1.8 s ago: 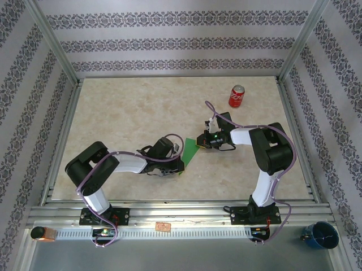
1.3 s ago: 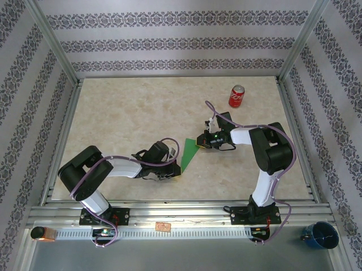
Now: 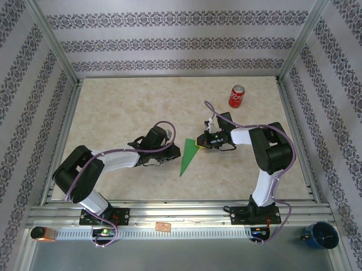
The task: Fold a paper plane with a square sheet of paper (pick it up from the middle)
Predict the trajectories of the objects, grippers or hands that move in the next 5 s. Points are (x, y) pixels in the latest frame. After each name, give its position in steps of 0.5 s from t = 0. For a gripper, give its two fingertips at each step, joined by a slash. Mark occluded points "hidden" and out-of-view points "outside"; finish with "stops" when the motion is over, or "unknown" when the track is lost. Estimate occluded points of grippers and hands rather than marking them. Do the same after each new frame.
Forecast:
robot's left gripper: (179, 155)/(180, 154) (177, 156)/(181, 155) (182, 155)/(185, 154) (181, 157)/(184, 156) (181, 159)/(184, 158) (182, 161)/(185, 160) (188, 156)/(188, 156) (186, 153)/(186, 153) stops
robot's right gripper: (196, 144)/(196, 144) (197, 142)/(198, 142) (199, 147)/(201, 148) (199, 146)/(201, 147) (199, 146)/(201, 147) (200, 146)/(202, 148) (205, 148)/(208, 149) (196, 144)/(200, 147) (189, 149)/(194, 152) (186, 147)/(191, 150) (192, 152)/(194, 153)

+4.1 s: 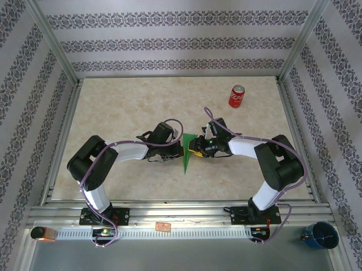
robot's left gripper: (183, 154)/(183, 154) (184, 154)/(184, 154) (183, 154)/(183, 154) (183, 152)/(186, 151) (182, 147)/(188, 146) (181, 150)/(189, 149) (181, 152)/(189, 151) (181, 155)/(189, 154) (182, 155)/(189, 155) (181, 158)/(187, 158) (183, 156)/(187, 156)

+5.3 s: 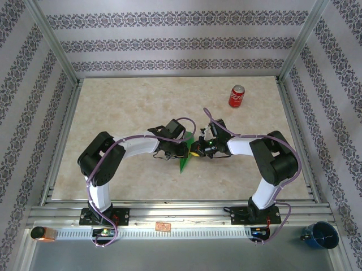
green folded paper: (186, 150) (185, 149) (180, 146) (173, 143) (173, 144) (173, 142) (172, 138) stops
robot's left gripper: (184, 156)/(186, 156) (184, 156)/(185, 156) (176, 151)/(176, 151) (172, 148)/(173, 149) (171, 150)/(173, 151) (170, 149)/(174, 149) (168, 145)/(175, 144) (166, 139)/(175, 139) (145, 134)/(160, 133) (98, 139)/(119, 134) (106, 131)/(126, 131)
robot's right gripper: (189, 151)/(189, 152) (189, 151)/(189, 152) (194, 142)/(196, 144) (196, 143)/(199, 146) (196, 144)/(199, 146) (196, 143)/(199, 146) (204, 136)/(209, 138) (227, 125)/(244, 128) (239, 126)/(259, 128) (232, 129)/(251, 129) (237, 122)/(256, 124)

